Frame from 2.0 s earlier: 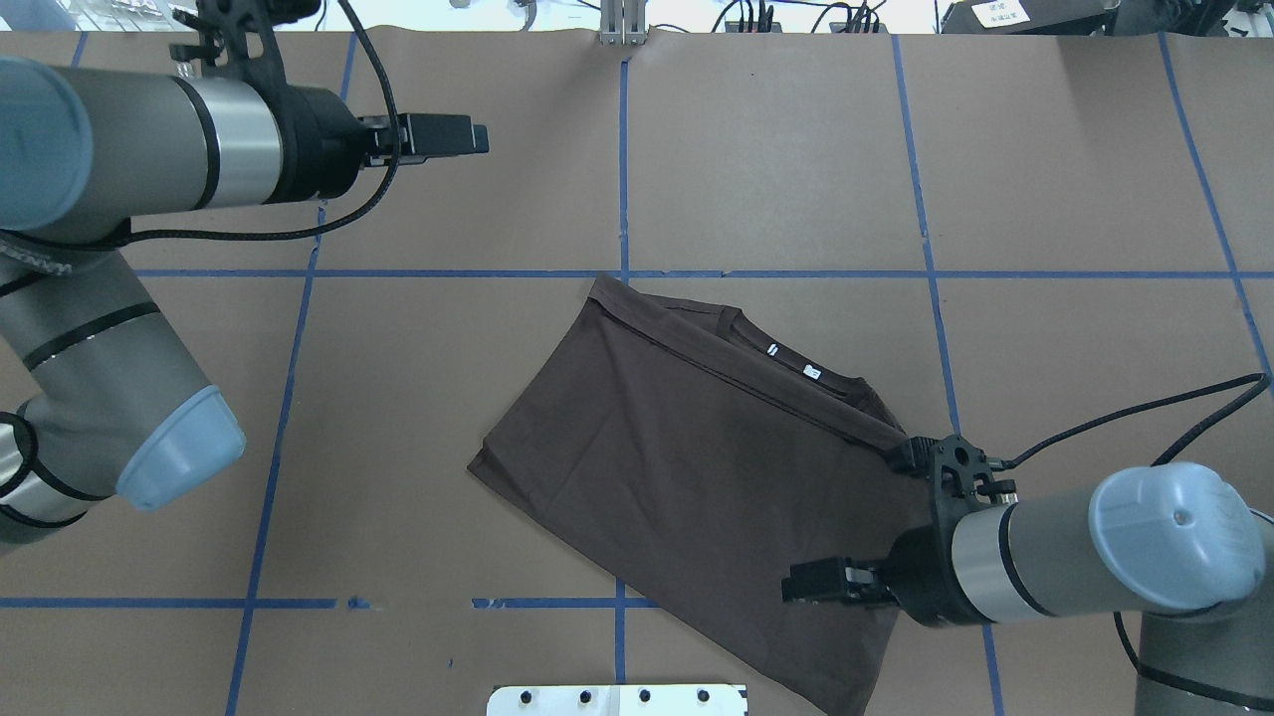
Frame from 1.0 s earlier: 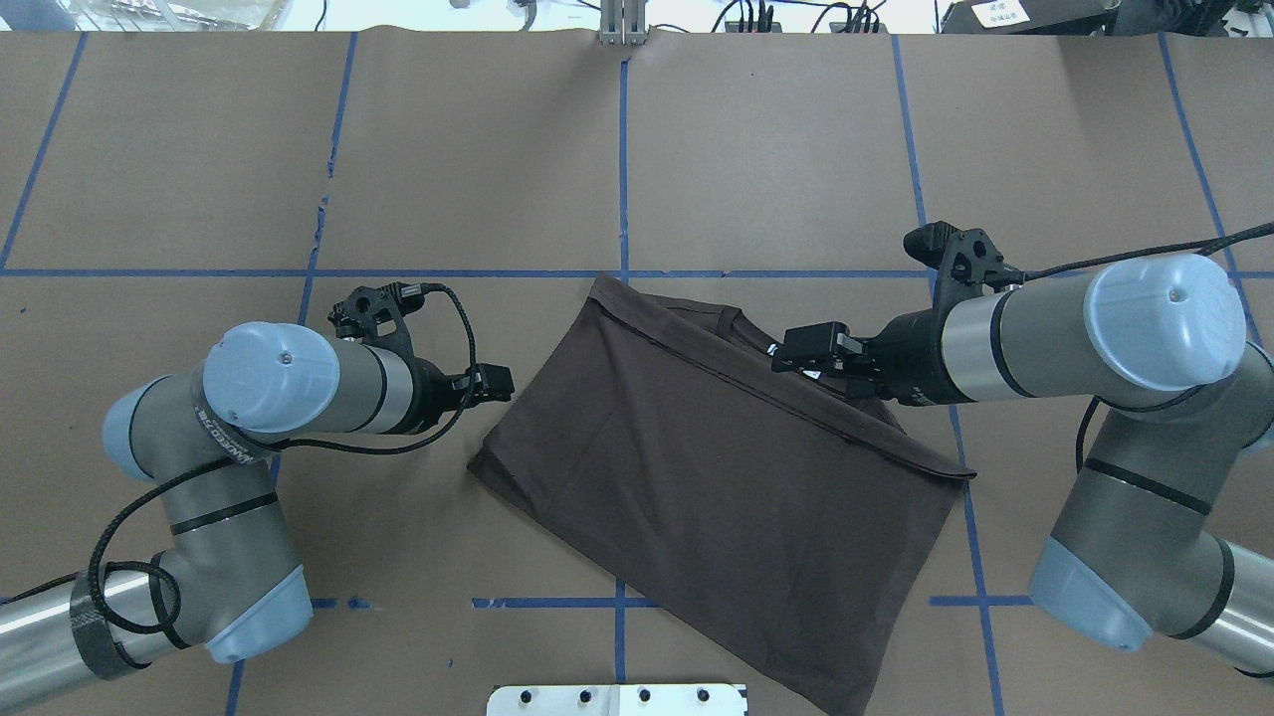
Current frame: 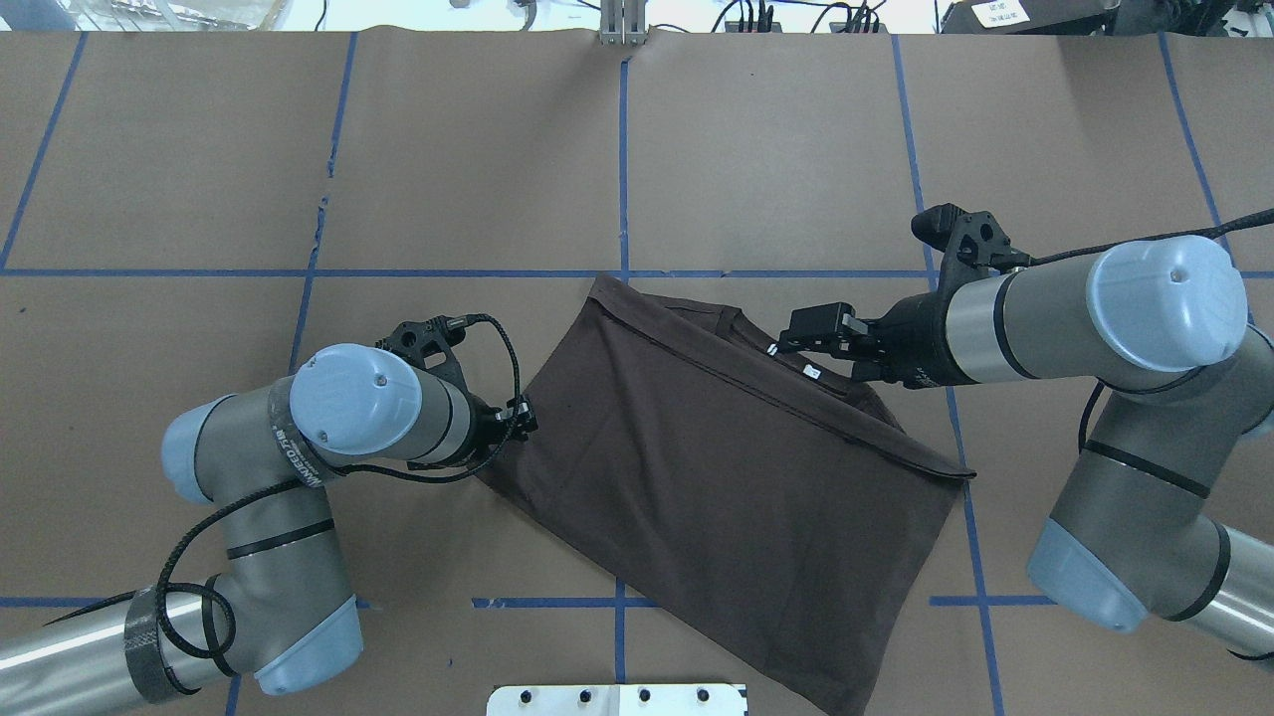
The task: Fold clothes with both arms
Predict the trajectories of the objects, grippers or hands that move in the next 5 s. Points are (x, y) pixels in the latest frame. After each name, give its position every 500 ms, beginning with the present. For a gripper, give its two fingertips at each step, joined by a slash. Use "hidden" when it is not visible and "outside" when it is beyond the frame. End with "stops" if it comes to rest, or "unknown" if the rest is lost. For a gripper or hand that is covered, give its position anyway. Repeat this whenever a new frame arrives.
dark brown T-shirt: (723, 477) (723, 477) (711, 471) (668, 438) (633, 386) (619, 349) (619, 336) stops
robot's left gripper: (471, 450)/(527, 427) (503, 455)/(507, 454) (492, 441)/(493, 440) (465, 343)/(465, 342) (482, 219)/(483, 218) (529, 159)/(530, 159) (511, 153)/(549, 138) (479, 160)/(542, 141) (435, 176)/(505, 159) stops
robot's right gripper: (782, 344)/(849, 370) (785, 339)/(852, 366) (794, 334)/(861, 361) (805, 329)/(871, 357) (821, 324)/(886, 353) (824, 326)/(889, 355) (822, 326)/(888, 355) (795, 344)/(867, 367) (718, 405)/(796, 413) (712, 475)/(788, 470) (726, 496)/(802, 488)

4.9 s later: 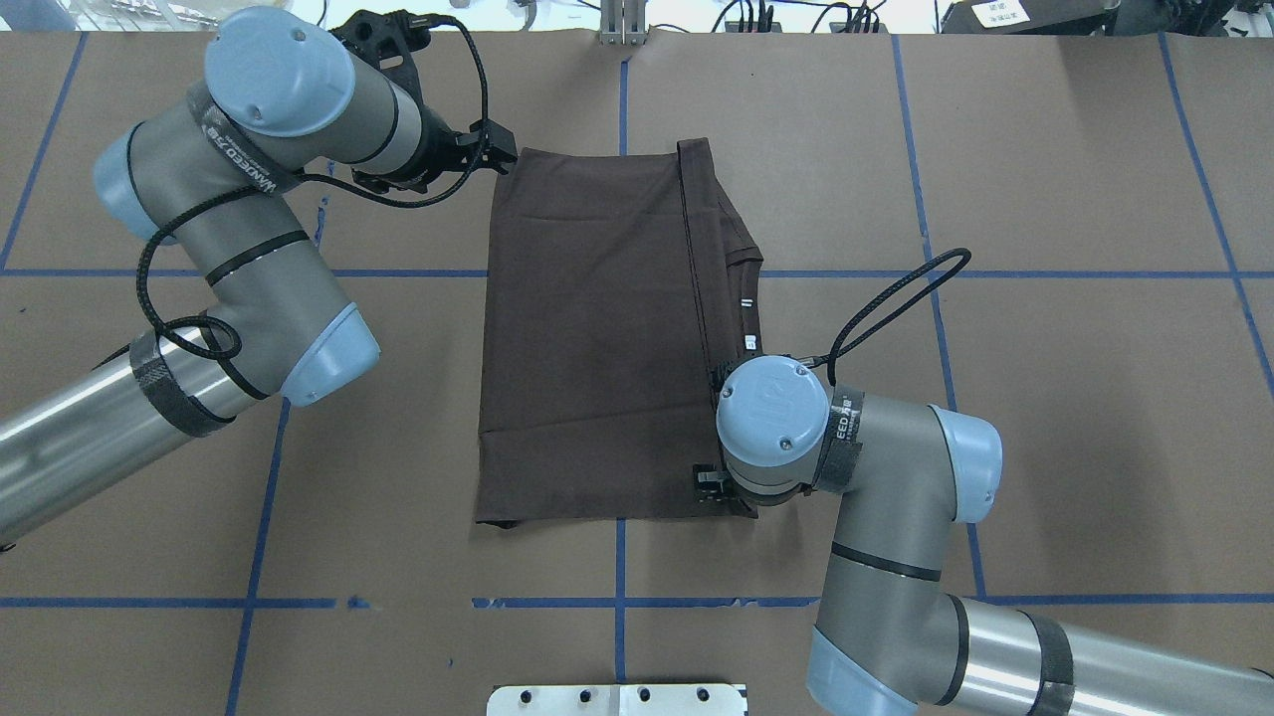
robot's left gripper: (428, 183)/(502, 166) (433, 188)/(507, 172) (438, 189)/(512, 172) (446, 188)/(520, 171) (447, 187)/(522, 170) (446, 187)/(521, 171) (446, 187)/(521, 171) (448, 186)/(522, 170) (451, 185)/(526, 169) (456, 197)/(531, 179) (450, 307)/(519, 275)
robot's right gripper: (725, 495)/(801, 487) (735, 499)/(810, 491) (755, 495)/(831, 488) (785, 485)/(863, 479) (766, 446)/(844, 439) (726, 403)/(800, 394) (728, 405)/(800, 397) (746, 401)/(819, 395) (791, 377)/(864, 373) (763, 360)/(840, 356) (728, 356)/(808, 355)

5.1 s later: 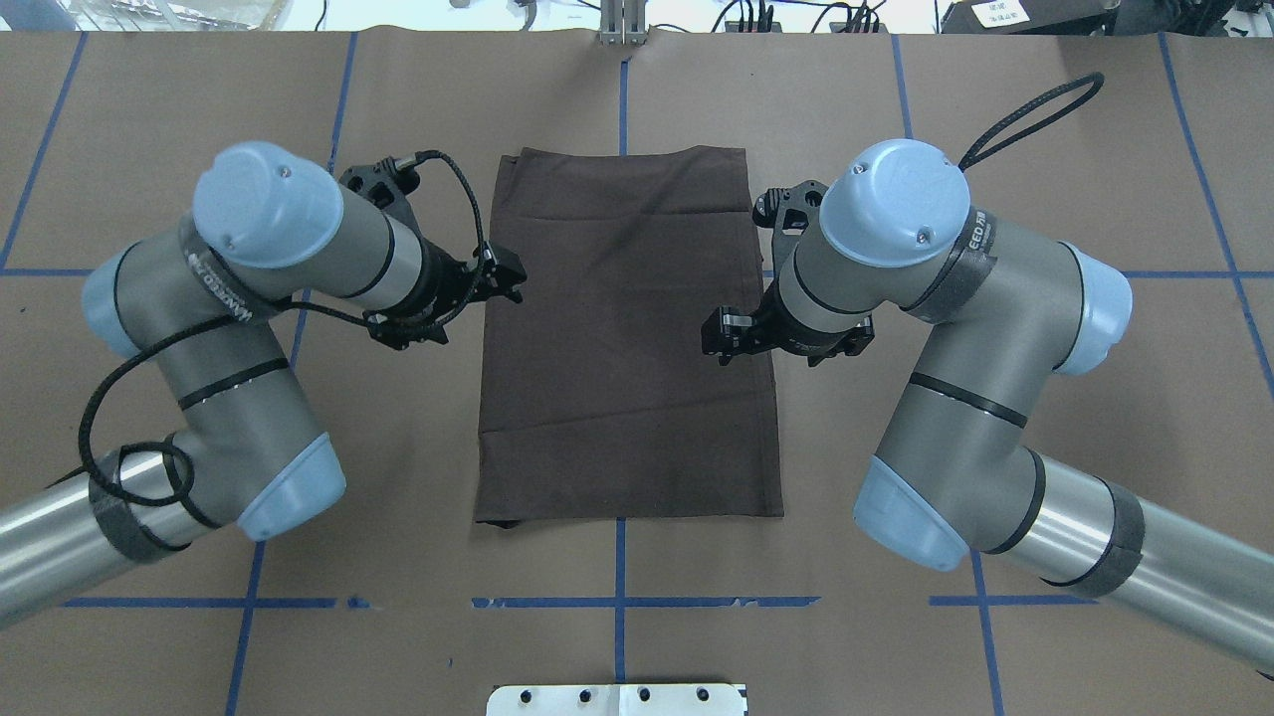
robot's left gripper: (449, 324)/(518, 290) (467, 481)/(528, 433) (470, 520)/(525, 471) (463, 521)/(511, 477) (480, 514)/(508, 489) (498, 512)/(500, 511) (505, 518)/(507, 516) (508, 517)/(510, 516) stops
robot's right gripper: (726, 357)/(807, 357) (716, 364)/(798, 368) (715, 363)/(798, 367) (717, 363)/(800, 368) (724, 365)/(806, 369) (734, 370)/(817, 374) (725, 387)/(808, 402) (685, 458)/(762, 493) (685, 471)/(754, 511) stops

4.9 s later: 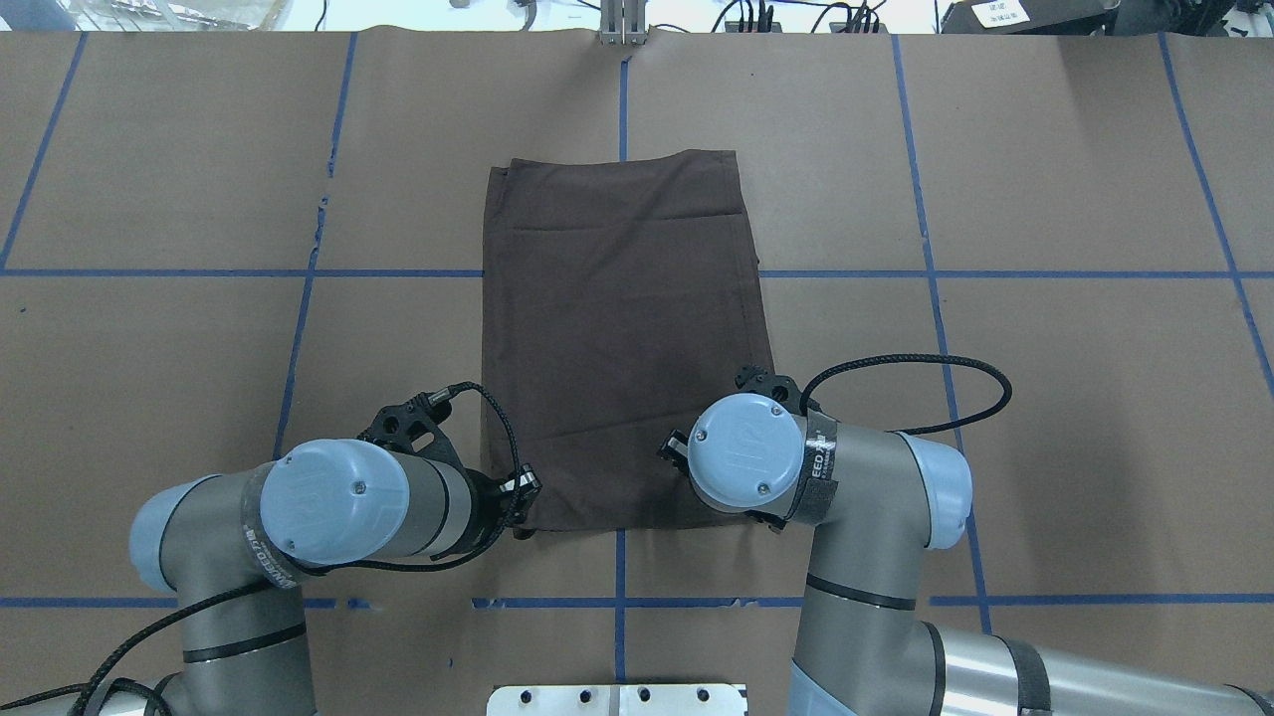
dark brown T-shirt: (627, 346) (627, 346) (627, 346) (627, 346) (628, 347) (629, 348) (630, 349) (633, 350) (633, 365) (633, 380) (635, 446)
robot's left gripper: (515, 514)/(517, 513) (517, 513)/(519, 512) (517, 513)/(519, 512) (517, 513)/(519, 511) (518, 513)/(519, 511) (518, 513)/(519, 511) (518, 513)/(519, 512) (519, 513)/(521, 511) (522, 512)/(524, 511) (517, 532)/(519, 531) (518, 614)/(520, 612)
robot's right gripper: (688, 466)/(752, 508) (699, 478)/(763, 519) (698, 488)/(762, 529) (698, 491)/(761, 533) (699, 494)/(754, 531) (702, 492)/(752, 526) (708, 491)/(741, 514) (719, 493)/(727, 498) (714, 489)/(718, 491) (707, 518)/(710, 520) (708, 597)/(712, 599)

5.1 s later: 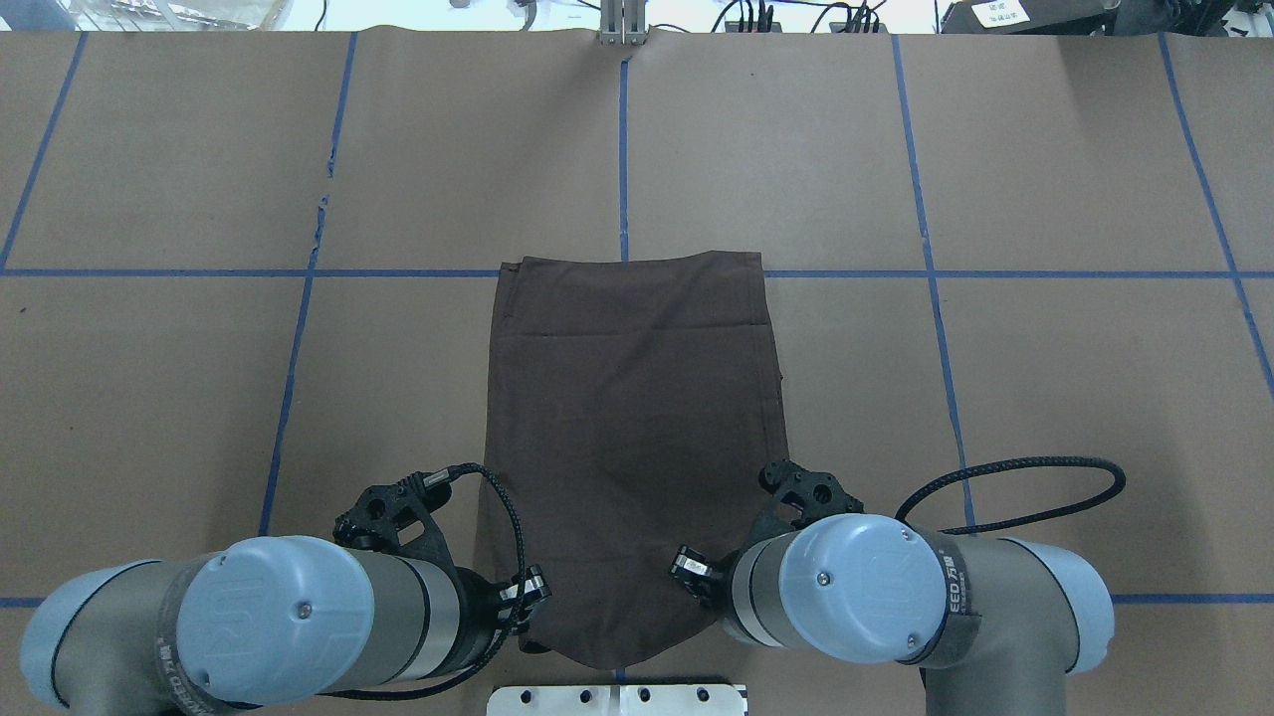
dark brown T-shirt: (635, 455) (639, 401) (642, 372) (645, 356) (647, 344) stops
robot's left gripper: (518, 615)/(520, 614) (517, 529)/(519, 527) (510, 394)/(512, 393) (520, 353)/(521, 351) (508, 267)/(523, 255) (464, 211)/(521, 174) (412, 189)/(474, 155) (212, 144)/(286, 135) outside/(34, 135) outside outside
robot's right gripper: (709, 594)/(713, 597) (724, 495)/(727, 497) (720, 386)/(723, 388) (692, 316)/(695, 318) (701, 258)/(714, 268) (695, 202)/(750, 232) (781, 127)/(849, 152) (972, 116)/(1046, 118) (1178, 160)/(1251, 155) outside outside

